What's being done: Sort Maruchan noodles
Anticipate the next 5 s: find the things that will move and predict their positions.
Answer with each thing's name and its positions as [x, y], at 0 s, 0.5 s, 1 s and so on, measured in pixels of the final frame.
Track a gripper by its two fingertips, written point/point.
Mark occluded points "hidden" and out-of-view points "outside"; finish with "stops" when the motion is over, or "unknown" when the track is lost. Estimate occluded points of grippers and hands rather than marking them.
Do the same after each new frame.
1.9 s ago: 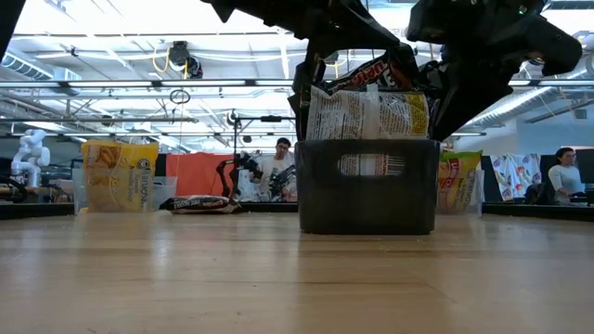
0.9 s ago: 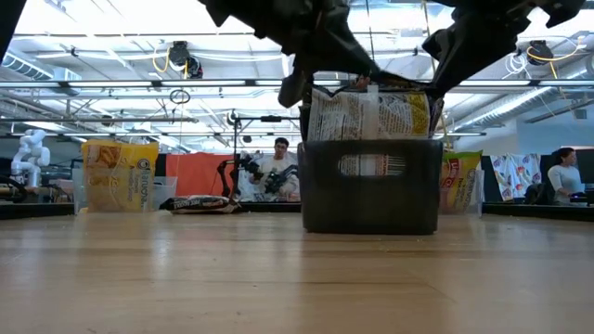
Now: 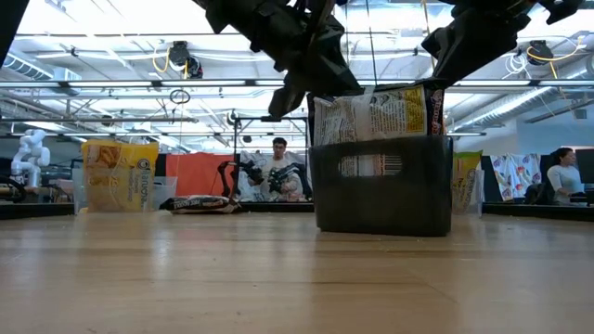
black plastic basket: [381, 186] [379, 186] [379, 186] [379, 186] [379, 186] [379, 186] [366, 187] [359, 187] stops
black noodle packet with white label: [377, 154] [375, 154] [375, 154] [375, 154] [375, 154] [375, 154] [364, 154] [359, 154] stops
black and red Maruchan packet: [381, 148] [379, 149] [379, 149] [379, 149] [379, 149] [379, 149] [366, 151] [360, 151] stops
robot's left gripper: [357, 99]/[359, 96] [349, 105]/[351, 102] [340, 77]/[341, 74] [270, 128]/[271, 126] [269, 127]/[270, 126] [257, 131]/[259, 129] [234, 133]/[235, 132] [221, 135]/[222, 135] [194, 60]/[195, 59] [133, 43]/[134, 42] [122, 36]/[123, 35]
robot's right gripper: [432, 91]/[431, 92] [422, 77]/[415, 80] [429, 63]/[424, 67] [461, 102]/[458, 108] [480, 150]/[476, 153] [459, 182]/[455, 182] [427, 179]/[424, 179] [416, 174]/[413, 175] [401, 84]/[399, 89] [422, 52]/[420, 57] outside

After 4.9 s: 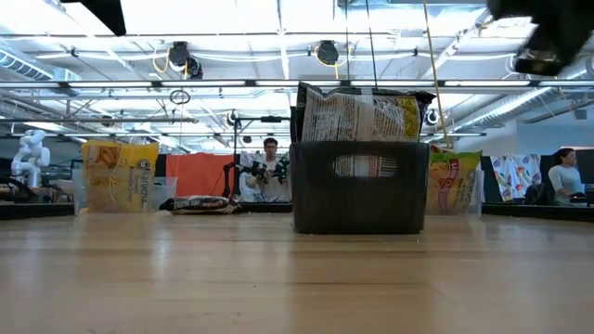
robot's left gripper: [123, 37]/[123, 36] [118, 33]/[119, 32] [110, 26]/[111, 25] stops
robot's right gripper: [571, 48]/[562, 62] outside outside outside outside outside outside outside outside outside outside

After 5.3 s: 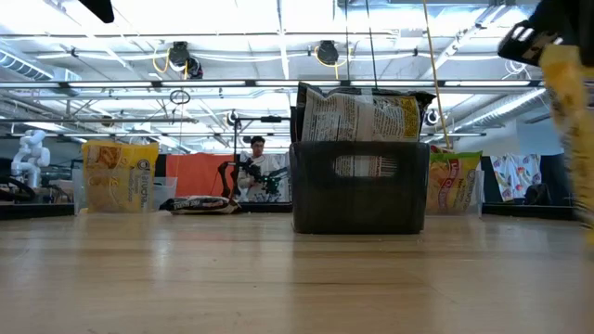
yellow Maruchan packet: [588, 144] [525, 95] [440, 46] [350, 14] [323, 22] [293, 28] [285, 21] [286, 25] [289, 28] stops
robot's left gripper: [110, 23]/[111, 22] [110, 23]/[111, 22] [111, 23]/[111, 21] [111, 23]/[112, 22] [119, 13]/[120, 12] [113, 10]/[114, 8] [132, 17]/[132, 17] [135, 27]/[135, 26] [166, 26]/[166, 22] outside outside
robot's right gripper: [590, 62]/[590, 62] [513, 5]/[513, 5] outside outside outside outside outside outside outside outside outside

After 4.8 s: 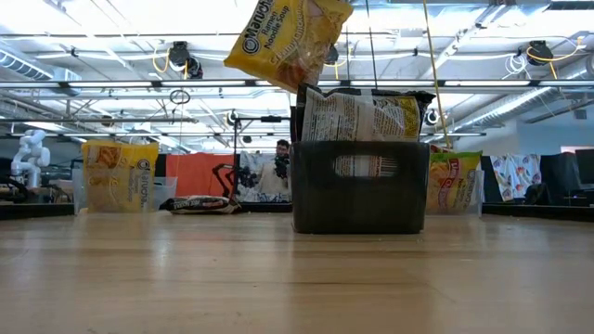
yellow Maruchan packet: [290, 30] [292, 34] [288, 36] [290, 38] [292, 39] [292, 40] [292, 41] [305, 53] [301, 55] [296, 57] [291, 59]
robot's left gripper: outside outside outside outside outside outside [276, 3]/outside [289, 16]/[290, 12] [289, 17]/[289, 17] [288, 17]/[288, 17] [284, 23]/[284, 23]

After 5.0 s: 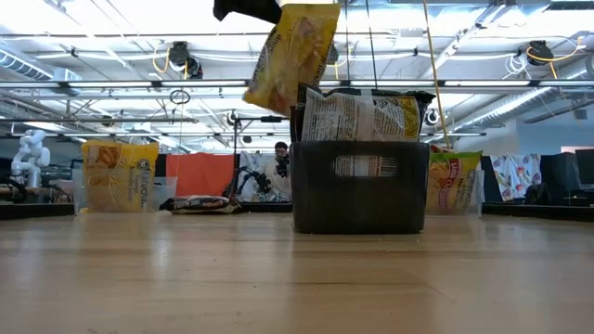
yellow Maruchan packet: [291, 59] [250, 62] [197, 64] [148, 76] [143, 91] [145, 109] [157, 131] [138, 139] [148, 145] [141, 160] [135, 173]
robot's left gripper: [284, 23]/[284, 23] [252, 26]/[252, 26] [196, 30]/[196, 30] [152, 43]/[152, 43] [138, 55]/[138, 55] [153, 80]/[153, 80] [159, 100]/[159, 100] [138, 104]/[138, 104] [137, 109]/[137, 109] [112, 143]/[112, 143] [112, 141]/[114, 142]

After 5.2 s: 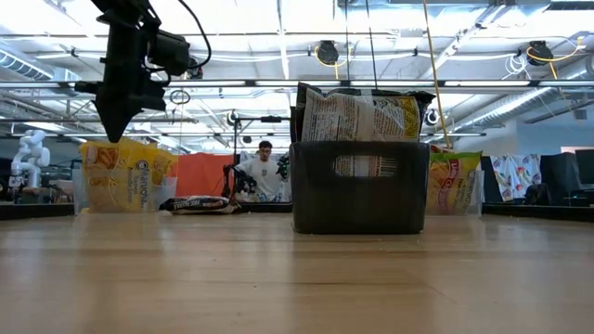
yellow Maruchan packet: [135, 173] [131, 176] [125, 180] stops
robot's left gripper: [112, 141]/[114, 142] [111, 141]/[113, 142] [109, 112]/[111, 112] [134, 38]/[135, 36] outside [131, 4]/[131, 0] [171, 66]/[172, 65] [189, 100]/[189, 100] [222, 92]/[223, 90] [223, 139]/[225, 140] [239, 169]/[241, 171]

